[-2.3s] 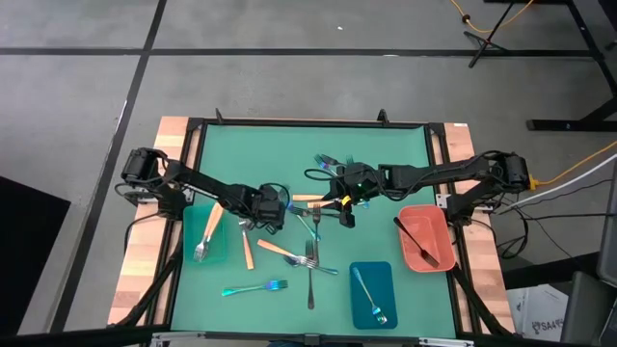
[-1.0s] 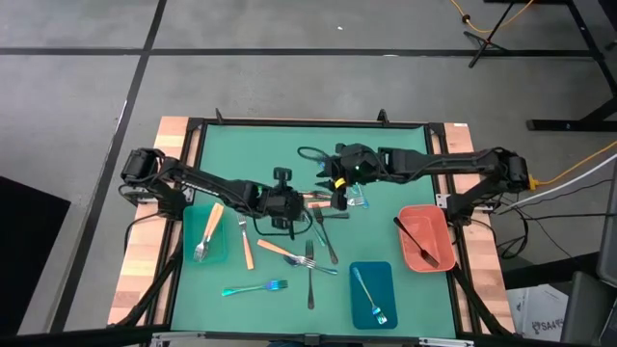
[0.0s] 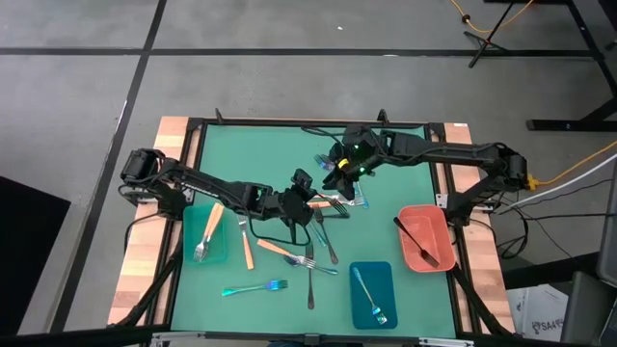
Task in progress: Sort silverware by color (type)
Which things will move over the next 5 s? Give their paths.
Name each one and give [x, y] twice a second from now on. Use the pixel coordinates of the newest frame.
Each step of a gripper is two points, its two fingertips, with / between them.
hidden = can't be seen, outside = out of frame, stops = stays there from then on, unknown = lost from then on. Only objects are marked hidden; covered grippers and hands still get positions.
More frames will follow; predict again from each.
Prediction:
black fork: [324, 199] [324, 199] [324, 199] [324, 198] [324, 197] [329, 189] [357, 183] [374, 200] [391, 216] [409, 233] [417, 233]
robot's right gripper: [324, 188]/[325, 184] [322, 204]/[323, 199] [320, 201]/[321, 197] [321, 198]/[321, 198] [321, 195]/[321, 195] [331, 188]/[331, 188] [357, 184]/[357, 184] [380, 200]/[380, 200] [397, 227]/[397, 227] [412, 237]/[412, 237] [420, 238]/[420, 238]

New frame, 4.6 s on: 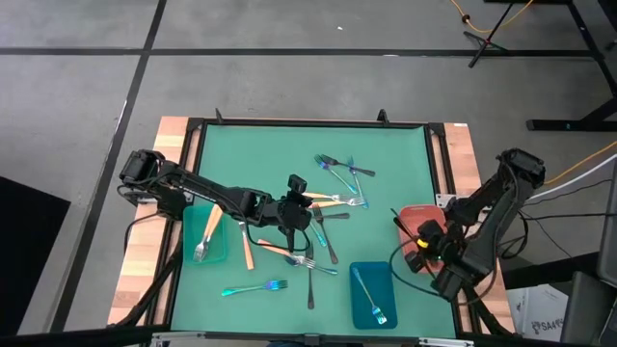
robot's left gripper: [313, 199]/[312, 201] [313, 198]/[312, 201] [313, 198]/[312, 201] [313, 198]/[312, 201] [313, 198]/[312, 201] [313, 198]/[312, 201] [313, 198]/[312, 201] [313, 198]/[312, 201] [311, 204]/[311, 207] [295, 234]/[295, 237] [274, 275]/[273, 278]
robot's right gripper: [414, 238]/[414, 238] [421, 239]/[421, 239] [423, 242]/[423, 242] [425, 243]/[426, 242] [424, 244]/[427, 241] [424, 244]/[427, 241] [428, 242]/[431, 240] [432, 242]/[435, 239] [417, 237]/[420, 234] [409, 232]/[412, 228] [399, 212]/[402, 208]

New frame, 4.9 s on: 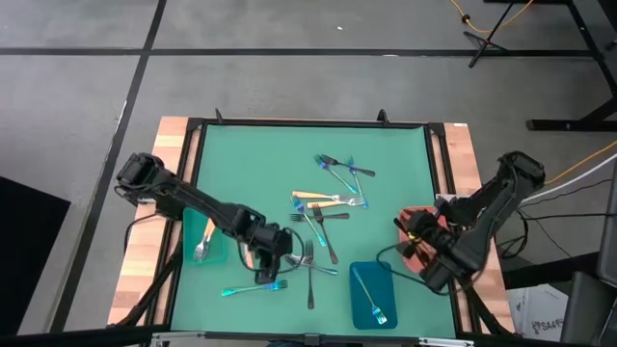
iridescent fork: [255, 288] [255, 288] [255, 288] [255, 288] [255, 288] [255, 287] [259, 283] [269, 253] [282, 232] [295, 212] [306, 203]
robot's left gripper: [279, 266]/[279, 269] [267, 285]/[266, 288] [259, 286]/[260, 291] [262, 282]/[264, 289] [258, 285]/[259, 291] [260, 285]/[260, 286] [267, 283]/[267, 283] [281, 270]/[281, 270] [294, 247]/[294, 247] [305, 213]/[305, 213] [316, 205]/[315, 206]
robot's right gripper: [401, 214]/[404, 211] [389, 209]/[392, 205] [385, 214]/[387, 210] [385, 214]/[387, 210] [384, 214]/[387, 210] [384, 214]/[387, 210] [383, 215]/[386, 211] [362, 218]/[364, 214] [338, 213]/[340, 209] [329, 199]/[331, 196] [325, 202]/[327, 198]

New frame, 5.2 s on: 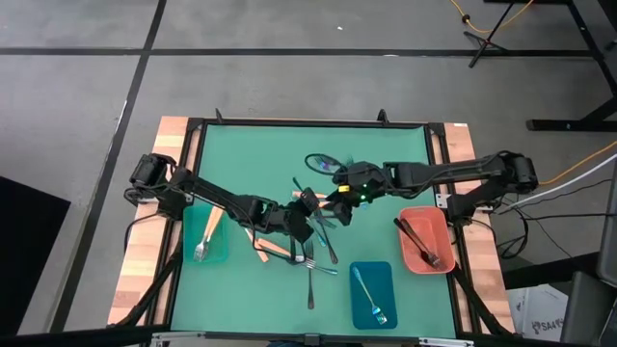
iridescent fork: [309, 201] [312, 201] [313, 201] [313, 200] [315, 200] [321, 200] [327, 200] [340, 222] [357, 260] [362, 280] [363, 286]
robot's left gripper: [317, 205]/[317, 206] [321, 205]/[321, 205] [322, 206]/[322, 206] [322, 205]/[322, 205] [323, 204]/[321, 205] [322, 208]/[320, 209] [320, 214]/[319, 216] stops
robot's right gripper: [323, 207]/[326, 200] [321, 212]/[325, 204] [317, 215]/[320, 208] [318, 215]/[320, 210] [320, 212]/[320, 212] [321, 211]/[321, 211] [335, 203]/[335, 203] [349, 231]/[349, 231] [366, 272]/[366, 272] [370, 296]/[370, 296] [370, 299]/[370, 299]

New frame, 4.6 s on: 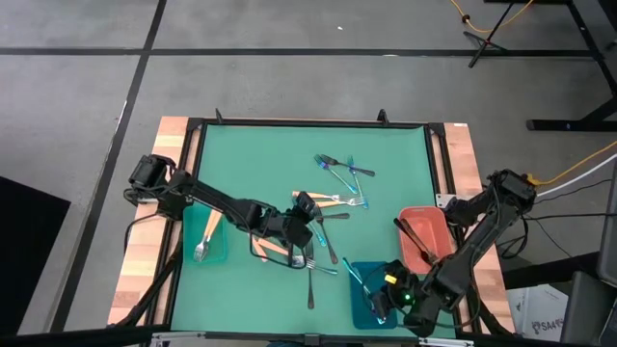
iridescent fork: [362, 283] [363, 287] [364, 290] [364, 290] [368, 292] stops
robot's right gripper: [370, 297]/[370, 297] [370, 300]/[370, 300] [371, 302]/[371, 302] [371, 302]/[373, 301] [371, 302]/[374, 300] [370, 293]/[373, 292] [365, 279]/[368, 277] [366, 271]/[368, 268] [373, 259]/[375, 256] [377, 254]/[380, 251] [375, 243]/[377, 240]

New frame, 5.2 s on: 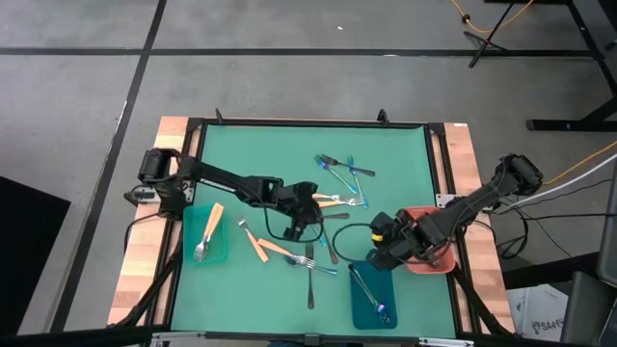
iridescent fork: [308, 221] [308, 221] [308, 221] [308, 221] [309, 220] [310, 220] [310, 219] [311, 216] [318, 214] [332, 211] [341, 208]
robot's left gripper: [319, 216]/[317, 223] [316, 219]/[314, 225] [315, 219]/[312, 225] [312, 221]/[309, 226] [310, 221]/[307, 227] [308, 223]/[307, 225] [309, 224]/[308, 225] [311, 223]/[311, 223] [320, 221]/[319, 221] [334, 216]/[334, 217] [347, 210]/[347, 210]
robot's right gripper: [373, 240]/[376, 237] [372, 237]/[374, 234] [372, 237]/[374, 234] [372, 237]/[374, 234] [372, 237]/[374, 234] [372, 237]/[374, 234] [372, 237]/[374, 234] [372, 236]/[374, 233] [375, 230]/[377, 226] [394, 201]/[396, 198] [398, 198]/[400, 195]

